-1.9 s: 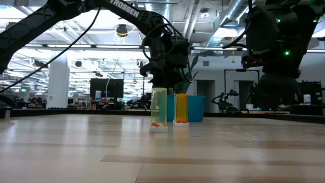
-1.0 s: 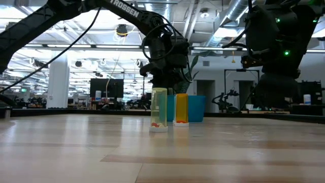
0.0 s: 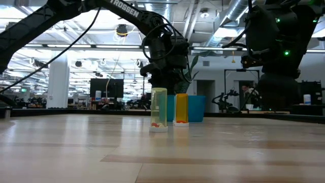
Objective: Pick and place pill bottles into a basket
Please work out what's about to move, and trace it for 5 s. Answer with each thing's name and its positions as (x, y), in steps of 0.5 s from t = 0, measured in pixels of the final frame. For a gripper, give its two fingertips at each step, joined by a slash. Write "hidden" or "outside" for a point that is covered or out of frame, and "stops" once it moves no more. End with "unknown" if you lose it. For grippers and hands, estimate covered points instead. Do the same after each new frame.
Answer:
robot's left gripper: (172, 101)/(166, 100) (168, 99)/(163, 99) (172, 65)/(168, 62) (157, 47)/(152, 36) (101, 39)/(89, 21) (129, 51)/(116, 46) (144, 58)/(133, 52) (159, 68)/(145, 64) (166, 75)/(151, 69) (167, 79)/(151, 76) (160, 96)/(141, 94)

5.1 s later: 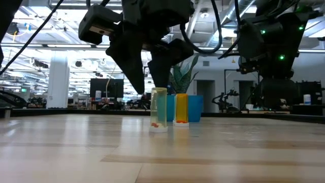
pale yellow pill bottle: (159, 110) (158, 110) (158, 110) (158, 110) (158, 110) (158, 110) (159, 110) (165, 97) (174, 64) (177, 41) (172, 46)
robot's left gripper: (161, 95)/(141, 93) (167, 94)/(147, 92) (167, 93)/(148, 93) (169, 95)/(150, 94) (169, 95)/(150, 94) (168, 104)/(148, 103) (169, 104)/(153, 103) (170, 101)/(160, 100) (179, 62)/(170, 60) (185, 30)/(180, 27) (173, 46)/(169, 44)
robot's right gripper: (268, 105)/(267, 98) (270, 106)/(269, 99) (270, 106)/(269, 100) (270, 107)/(269, 100) (270, 107)/(269, 100) (269, 107)/(268, 100) (268, 107)/(267, 100) (268, 107)/(267, 100) (275, 105)/(274, 98) (281, 102)/(279, 95) (272, 98)/(271, 91)

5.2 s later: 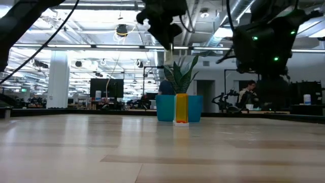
pale yellow pill bottle: (168, 54) (166, 59) (166, 60) (168, 59) (169, 63) (172, 76) (176, 90) (178, 99) hidden hidden hidden
robot's left gripper: (172, 52)/(168, 50) (168, 56)/(165, 56) (168, 57)/(166, 56) (172, 56)/(169, 55) (171, 61)/(168, 60) (179, 65)/(177, 65) (181, 79)/(179, 79) (180, 95)/(178, 95) stops
robot's right gripper: (265, 99)/(265, 91) (231, 99)/(230, 95) (217, 89)/(216, 90) (225, 86)/(221, 87) (224, 89)/(221, 90) (226, 92)/(222, 93) (227, 93)/(224, 94) stops

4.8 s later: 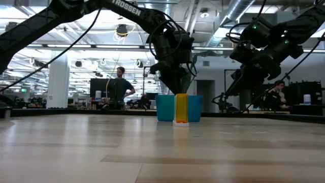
robot's left gripper: (180, 95)/(177, 95) (168, 90)/(165, 90) (166, 50)/(161, 44) (156, 30)/(147, 20) (161, 16)/(150, 2) (134, 68)/(128, 59) (163, 52)/(159, 45) (185, 66)/(179, 65) (205, 55)/(198, 56) (202, 76)/(194, 76) (191, 84)/(178, 86)
robot's right gripper: (228, 94)/(225, 96) (228, 94)/(225, 96) (228, 94)/(225, 96) (229, 94)/(225, 96) (247, 86)/(236, 90) (251, 88)/(242, 94) (251, 90)/(242, 96) (251, 91)/(243, 96) (251, 91)/(243, 96) (253, 92)/(244, 98) (252, 94)/(244, 99)

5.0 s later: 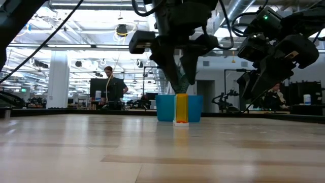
orange pill bottle: (182, 110) (182, 110) (182, 110) (181, 110) (181, 110) (180, 110) (179, 110) (179, 110) (181, 102) (181, 80) (178, 62)
robot's left gripper: (191, 84)/(178, 86) (195, 85)/(181, 86) (192, 88)/(177, 89) (190, 95)/(176, 98) (190, 95)/(175, 98) (188, 108)/(173, 111) (186, 112)/(171, 114) (185, 112)/(172, 113) (186, 110)/(176, 111) (186, 82)/(178, 84) (183, 58)/(178, 59)

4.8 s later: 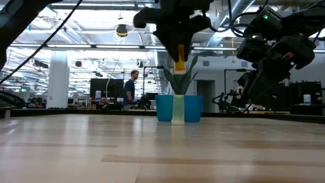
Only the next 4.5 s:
orange pill bottle: (179, 59) (175, 65) (175, 69) (175, 86) (175, 94) hidden hidden hidden hidden hidden
robot's left gripper: (183, 62)/(176, 63) (176, 68)/(172, 67) (179, 70)/(177, 70) (178, 87)/(176, 87) (176, 96)/(174, 96) (176, 96)/(174, 97) (176, 97)/(173, 97) (165, 89)/(161, 89) (168, 80)/(158, 79) (192, 69)/(178, 70)

